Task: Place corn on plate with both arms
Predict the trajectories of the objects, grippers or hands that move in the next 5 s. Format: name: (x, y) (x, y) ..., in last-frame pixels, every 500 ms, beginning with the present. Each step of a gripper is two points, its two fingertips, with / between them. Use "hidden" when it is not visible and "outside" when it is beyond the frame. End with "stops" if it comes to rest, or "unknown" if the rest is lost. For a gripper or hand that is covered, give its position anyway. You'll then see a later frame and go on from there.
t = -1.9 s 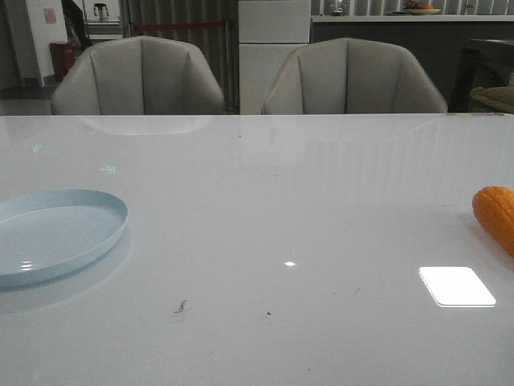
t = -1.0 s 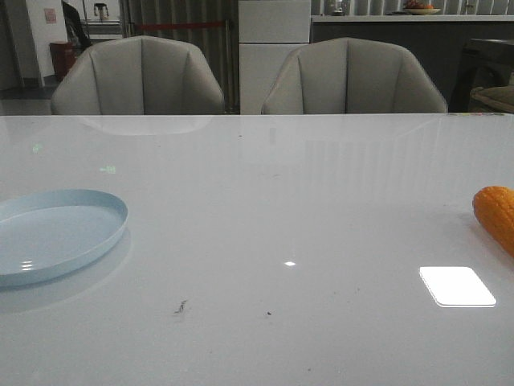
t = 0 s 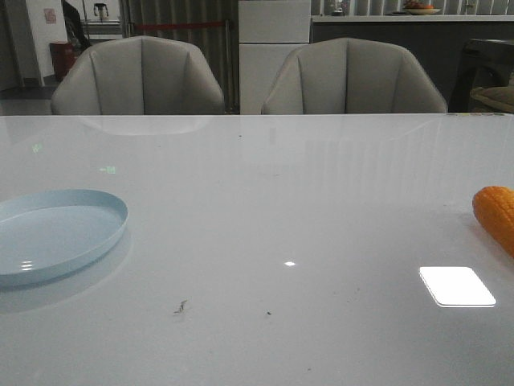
light blue plate: (34, 236) (34, 236) (34, 236) (34, 236) (34, 236) (34, 236) (40, 233) (73, 198) (155, 212) (238, 226) (256, 235)
robot's left gripper: outside outside outside outside outside/(1, 208) outside/(2, 227) outside outside/(4, 196) (131, 129)/(140, 126) (191, 210)/(200, 208) (173, 221)/(204, 216)
robot's right gripper: outside outside (507, 118)/outside (500, 132)/outside (496, 139)/outside (495, 139)/outside (496, 139)/outside (495, 139)/outside (496, 139)/outside (497, 144)/outside (497, 144)/outside

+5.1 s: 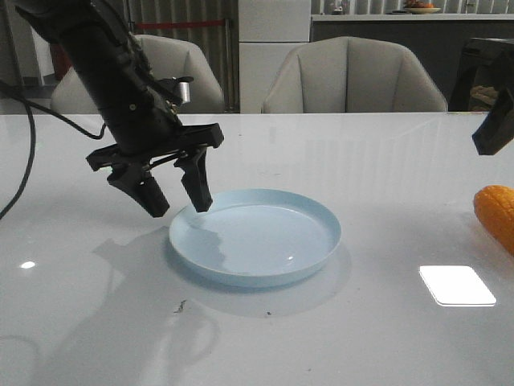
orange corn cob: (512, 224) (512, 224) (512, 224) (512, 224) (512, 224) (512, 224) (512, 223) (451, 204) (367, 178) (297, 164) (286, 196)
robot's left gripper: (169, 219)/(204, 214) (128, 94)/(161, 94) outside outside outside outside stops
robot's right gripper: (497, 144)/outside (497, 144)/outside (497, 145)/outside (501, 150)/outside outside outside (486, 220)/outside (484, 216)/outside (359, 96)/(392, 107) (258, 174)/(292, 182) (251, 213)/(286, 219)

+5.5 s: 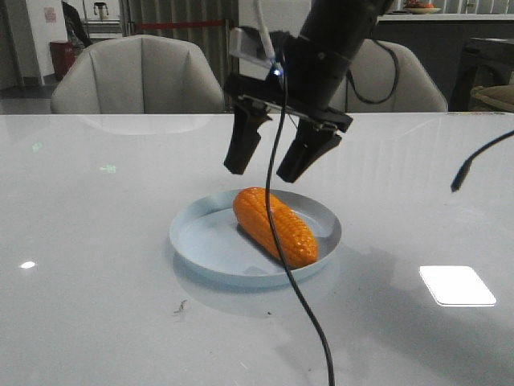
robot's right gripper: (235, 176)/(278, 186) (334, 9)/(383, 17) outside outside outside stops

